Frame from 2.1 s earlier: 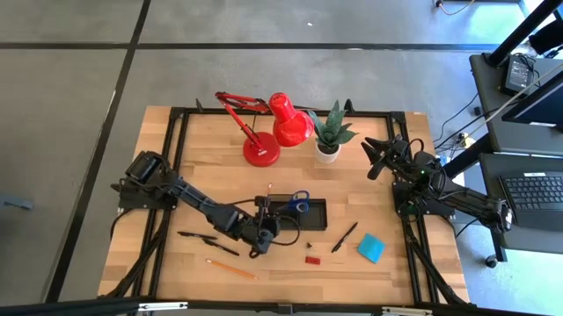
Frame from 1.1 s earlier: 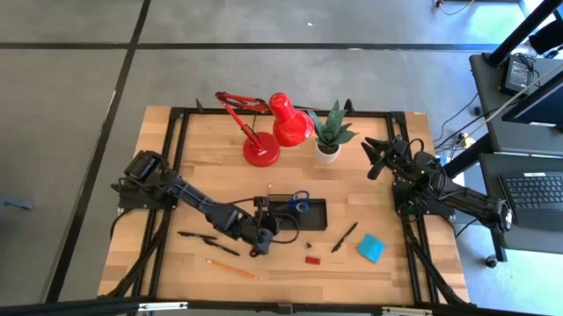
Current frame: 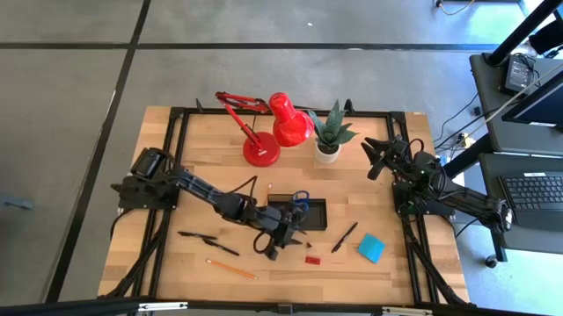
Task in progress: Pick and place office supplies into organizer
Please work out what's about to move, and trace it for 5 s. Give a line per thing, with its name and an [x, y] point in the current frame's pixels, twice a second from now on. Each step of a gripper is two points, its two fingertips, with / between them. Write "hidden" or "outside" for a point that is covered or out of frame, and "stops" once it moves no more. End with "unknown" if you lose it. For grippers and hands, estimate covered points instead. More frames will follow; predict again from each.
robot's left gripper: [306, 234]/[303, 242] [313, 241]/[308, 250] [313, 241]/[309, 250] [312, 238]/[307, 247] [297, 225]/[293, 235] [272, 212]/[270, 220] [241, 179]/[241, 187] [236, 176]/[237, 184] stops
robot's right gripper: [362, 143]/[365, 138] [361, 144]/[365, 139] [361, 144]/[364, 140] [361, 144]/[364, 140] [360, 145]/[363, 141] [360, 156]/[362, 149] [336, 155]/[339, 147] [325, 202]/[326, 194] [321, 237]/[323, 229] [316, 251]/[318, 243] [316, 255]/[318, 247]

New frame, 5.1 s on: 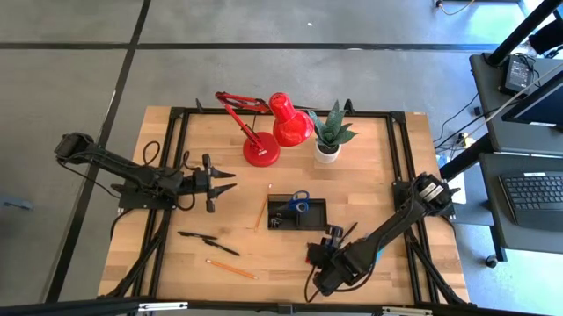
black binder clip: [309, 245] [309, 245] hidden hidden hidden hidden hidden hidden hidden hidden [290, 224]
robot's right gripper: [316, 255]/[318, 248] [315, 255]/[317, 247] [314, 250]/[316, 243] [315, 247]/[315, 246] [306, 241]/[306, 241] [294, 224]/[294, 224] [293, 219]/[293, 219] [296, 218]/[296, 217] [296, 218]/[296, 217] [299, 231]/[299, 229] [312, 258]/[313, 250]

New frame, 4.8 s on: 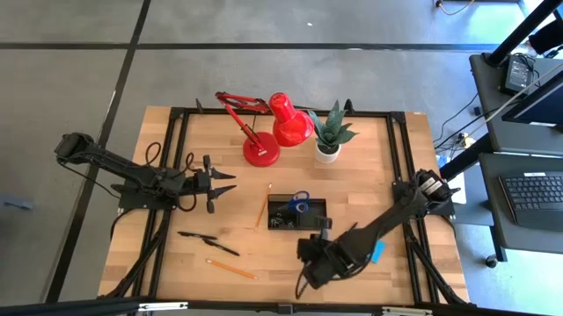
small red stapler: hidden hidden [312, 261] [312, 261] [312, 261] [311, 257] [299, 241] [288, 225] stops
robot's right gripper: [307, 248]/[307, 245] [310, 272]/[312, 258] [315, 270]/[316, 258] [315, 267]/[316, 255] [314, 263]/[315, 257] [314, 263]/[314, 258] [298, 245]/[298, 241] [291, 225]/[290, 221] stops

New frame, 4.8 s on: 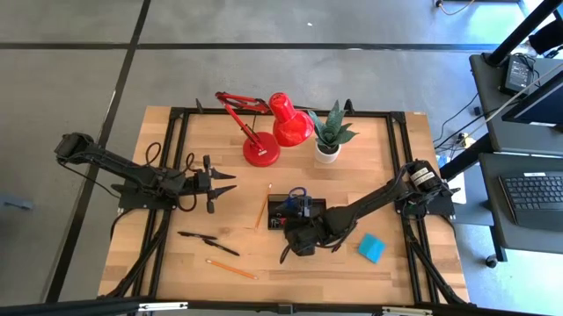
robot's right gripper: [290, 224]/[290, 220] [290, 224]/[290, 220] [290, 224]/[290, 220] [290, 226]/[290, 218] [312, 243]/[311, 234] [334, 257]/[330, 249] [335, 255]/[332, 248] [339, 254]/[335, 247] [334, 257]/[331, 250] [339, 255]/[335, 248] [341, 252]/[338, 246]

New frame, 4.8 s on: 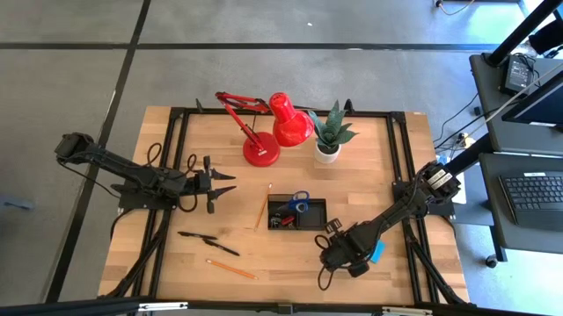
black pen: [345, 237] hidden hidden [331, 241] [317, 241] [303, 224] [296, 210] [289, 208] [281, 207] stops
robot's right gripper: [342, 252]/[338, 246] [340, 251]/[339, 248] [336, 248]/[335, 245] [328, 248]/[327, 245] [309, 243]/[308, 240] [299, 228]/[299, 224] [301, 205]/[302, 202] [284, 207]/[284, 203] [280, 205]/[280, 202] stops

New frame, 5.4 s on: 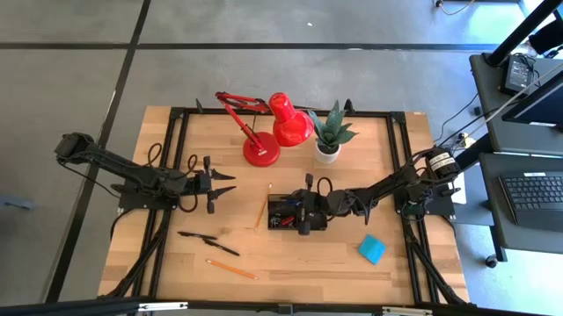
blue sticky note pad: [372, 249] [372, 249] [372, 249] [372, 249] [372, 249] hidden [371, 249] [356, 253] [333, 255] [320, 254] [316, 254]
robot's left gripper: [236, 179]/[237, 186] [236, 179]/[237, 186] [236, 179]/[237, 186] [236, 179]/[237, 186] [236, 179]/[237, 186] [236, 179]/[237, 187] [234, 204]/[232, 211] [234, 219]/[231, 228] [266, 246]/[262, 254] [287, 257]/[284, 263] [294, 252]/[292, 257]
robot's right gripper: [280, 204]/[280, 200] [279, 203]/[280, 199] [283, 217]/[283, 205] [296, 227]/[295, 211] [335, 241]/[334, 226] [363, 252]/[365, 239] [369, 253]/[371, 241] [356, 256]/[358, 244] [331, 260]/[332, 247] [315, 259]/[314, 246] [305, 258]/[304, 244]

